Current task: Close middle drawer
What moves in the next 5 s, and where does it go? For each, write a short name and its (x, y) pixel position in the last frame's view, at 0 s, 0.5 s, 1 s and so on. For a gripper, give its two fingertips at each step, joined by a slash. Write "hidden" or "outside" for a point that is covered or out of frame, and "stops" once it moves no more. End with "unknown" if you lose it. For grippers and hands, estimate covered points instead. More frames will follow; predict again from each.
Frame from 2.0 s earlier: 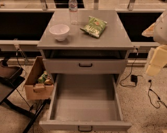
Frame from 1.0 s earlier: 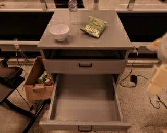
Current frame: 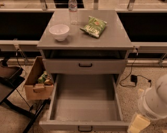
grey drawer with black handle: (85, 103) (85, 103) (85, 103) (85, 103) (85, 103) (85, 103) (85, 103) (85, 103) (86, 102) (86, 100) (86, 98)
robot gripper: (130, 132)/(139, 90) (124, 132)/(133, 101) (122, 132)/(131, 104) (115, 132)/(122, 117) (111, 132)/(116, 123) (108, 132)/(110, 132) (107, 132)/(109, 132) (105, 132)/(107, 132) (102, 132)/(104, 132) (100, 132)/(101, 132) (96, 132)/(98, 129)

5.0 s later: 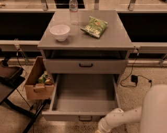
grey drawer with black handle: (86, 98) (86, 93) (86, 90) (86, 90) (86, 88) (86, 87) (86, 85) (85, 83) (86, 83) stops
robot gripper: (96, 132)/(98, 129) (95, 128)/(96, 125) (94, 122)/(95, 119) (94, 118)/(96, 115) (94, 114)/(96, 111) (94, 110)/(96, 107) (95, 106)/(96, 103) (97, 103)/(98, 101) (97, 102)/(98, 99) (97, 104)/(99, 98) (97, 108)/(100, 94)

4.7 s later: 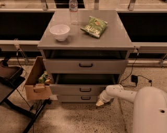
robot gripper: (97, 105)/(99, 96) (97, 109)/(101, 93) (97, 108)/(100, 94) (97, 103)/(99, 97) (98, 99)/(99, 97) (98, 96)/(99, 94) (97, 97)/(99, 94) (98, 98)/(99, 96) (104, 100)/(105, 97) (110, 103)/(111, 100) (116, 105)/(117, 102)

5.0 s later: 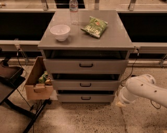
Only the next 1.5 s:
robot gripper: (116, 105)/(117, 102) (116, 105)/(117, 102) (115, 106)/(117, 102) (116, 115)/(118, 94)

